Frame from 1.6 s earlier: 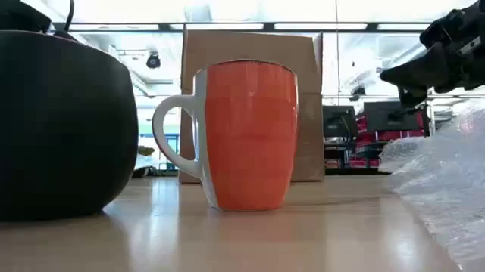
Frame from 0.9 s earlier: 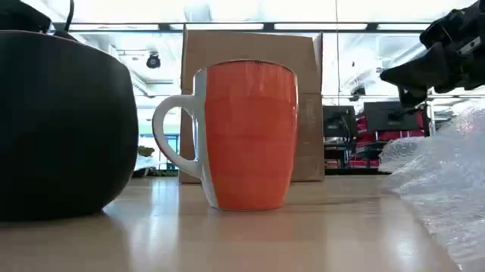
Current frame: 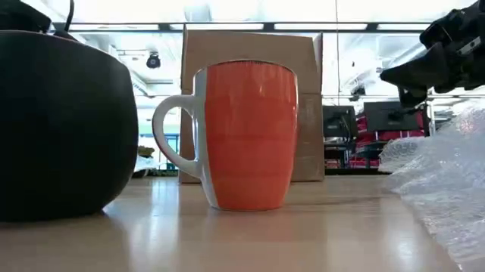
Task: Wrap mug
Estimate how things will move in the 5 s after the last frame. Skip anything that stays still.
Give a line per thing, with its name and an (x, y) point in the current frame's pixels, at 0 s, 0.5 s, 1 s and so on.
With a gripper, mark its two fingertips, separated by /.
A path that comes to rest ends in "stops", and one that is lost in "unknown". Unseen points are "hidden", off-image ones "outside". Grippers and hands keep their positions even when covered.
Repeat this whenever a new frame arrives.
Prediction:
bubble wrap sheet: (449, 181) (449, 181) (449, 181) (449, 181) (449, 181) (442, 170) (425, 141) (409, 112) (368, 97) (361, 100) (365, 98)
left gripper: (114, 76)/(114, 79) (123, 60)/(124, 64) (133, 45)/(134, 50) (154, 44)/(154, 50) (197, 52)/(196, 57) (219, 43)/(217, 49) (224, 38)/(222, 43) (229, 32)/(227, 38) (242, 0)/(241, 0) (280, 13)/(273, 42) (330, 25)/(324, 36)
right gripper: (380, 74)/(381, 78) (380, 72)/(381, 76) (380, 70)/(381, 74) (383, 27)/(385, 31) (402, 3)/(411, 12) (426, 3)/(440, 16) (412, 2)/(423, 9) (397, 0)/(405, 1) outside outside outside

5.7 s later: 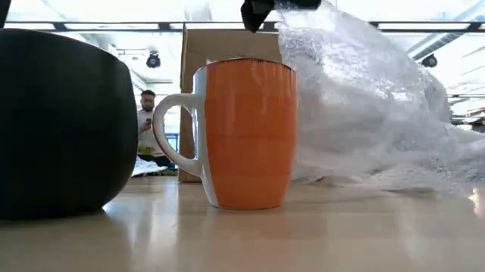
orange and white mug: (238, 134) (238, 134) (238, 134) (238, 134) (238, 134) (238, 134) (238, 134) (226, 133) (222, 133) (219, 133) (217, 133)
bubble wrap sheet: (362, 110) (362, 97) (360, 98) (352, 104) (345, 102) (375, 102) (389, 105) (396, 109) (382, 112) (361, 113) (341, 115)
left gripper: (321, 0)/(318, 8) outside outside outside outside (284, 2)/(280, 7) (318, 60)/(311, 79) (342, 113)/(326, 127) (313, 99)/(299, 109) (273, 70)/(264, 77) (233, 42)/(229, 45)

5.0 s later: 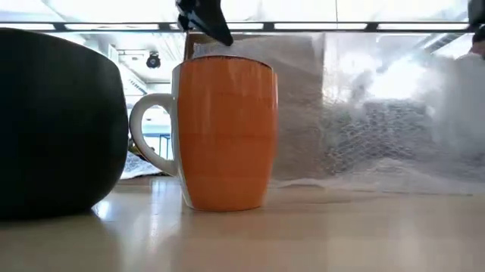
bubble wrap sheet: (341, 115) (341, 122) (341, 129) (341, 136) (340, 138) (338, 141) (337, 142) (332, 150) (327, 157) (322, 161) (324, 162)
cardboard box: (254, 107) (258, 107) (262, 108) (266, 108) stops
left gripper: (233, 42)/(229, 45) (226, 45)/(222, 49) (218, 48)/(215, 53) (211, 51)/(208, 57) (208, 71)/(204, 75) (205, 90)/(201, 94) (202, 92)/(197, 95) (214, 81)/(209, 84) (221, 90)/(216, 92) (223, 135)/(217, 137) (225, 169)/(219, 172)
right gripper: (470, 32)/(473, 41) (454, 33)/(458, 41) (439, 34)/(443, 41) (423, 36)/(427, 41) (414, 61)/(419, 66) (404, 85)/(410, 90) (364, 71)/(368, 75) (321, 140)/(327, 144) (331, 156)/(339, 159) (373, 139)/(381, 141) (361, 173)/(370, 174)

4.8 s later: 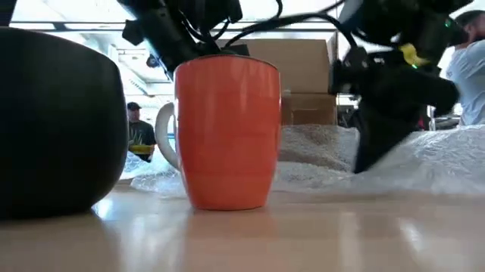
bubble wrap sheet: (322, 162) (327, 162) (333, 162) (338, 162) (345, 161) (343, 162) (338, 164) (337, 164) (337, 164) (337, 164) (341, 162)
left gripper: (227, 168)/(221, 170) (221, 172)/(215, 174) (214, 176)/(208, 178) (207, 180)/(201, 181) (201, 180)/(195, 181) (231, 172)/(225, 174) (231, 174)/(225, 175) (225, 174)/(219, 175) (203, 177)/(197, 178) (214, 178)/(208, 180) (214, 178)/(208, 180)
right gripper: (354, 172)/(361, 172) (373, 176)/(383, 176) (392, 180)/(406, 179) (415, 174)/(430, 173) (452, 128)/(459, 129) (339, 167)/(346, 168) (274, 149)/(280, 151) (311, 137)/(318, 139) (384, 153)/(393, 155) (387, 181)/(394, 182) (483, 155)/(483, 157)

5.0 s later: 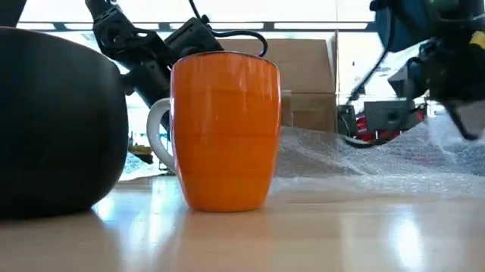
orange and white mug: (220, 131) (220, 131) (220, 131) (220, 131) (220, 131) (220, 131) (220, 131) (220, 131) (220, 131) (247, 121) (315, 93)
bubble wrap sheet: (341, 162) (334, 164) (327, 167) (324, 167) (323, 166) (322, 165) (313, 168) (307, 170) stops
left gripper: (214, 178)/(208, 180) (205, 179)/(199, 180) (197, 179)/(191, 180) (196, 164)/(190, 165) (202, 138)/(196, 140) (207, 112)/(201, 115) (219, 71)/(213, 74) (226, 60)/(216, 65) (226, 84)/(216, 91) (247, 93)/(241, 101) (301, 71)/(293, 80)
right gripper: (483, 155)/(483, 157) (483, 125)/(483, 128) (483, 95)/(483, 99) (466, 101)/(468, 104) (436, 130)/(441, 134) (405, 159)/(413, 163) (360, 141)/(368, 145) (369, 79)/(376, 84) (393, 71)/(400, 75) (408, 70)/(415, 74) (436, 35)/(443, 37)

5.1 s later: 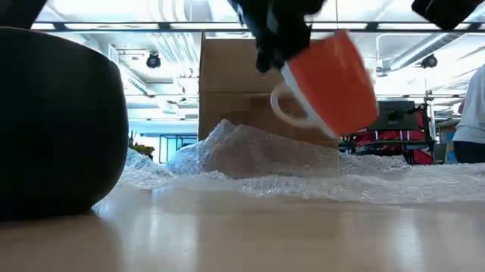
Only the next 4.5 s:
orange and white mug: (328, 88) (327, 129) (321, 141) (356, 141) (363, 142) (365, 143) (368, 144) stops
cardboard box: (268, 109) (269, 109) (272, 109) (280, 107) stops
left gripper: (312, 66)/(303, 76) (317, 113)/(307, 119) (323, 119)/(309, 125) (352, 106)/(331, 113) (354, 107)/(335, 115) (356, 103)/(339, 112) (347, 86)/(331, 96) (324, 84)/(310, 94) (242, 147)/(234, 149) (202, 132)/(197, 134)
right gripper: (442, 28)/(449, 30) (443, 28)/(450, 29) (443, 28)/(450, 29) (443, 28)/(450, 29) (424, 44)/(450, 46) (413, 134)/(421, 138) (421, 132)/(429, 135) (430, 131)/(438, 133) (445, 128)/(454, 129) (429, 126)/(436, 128)

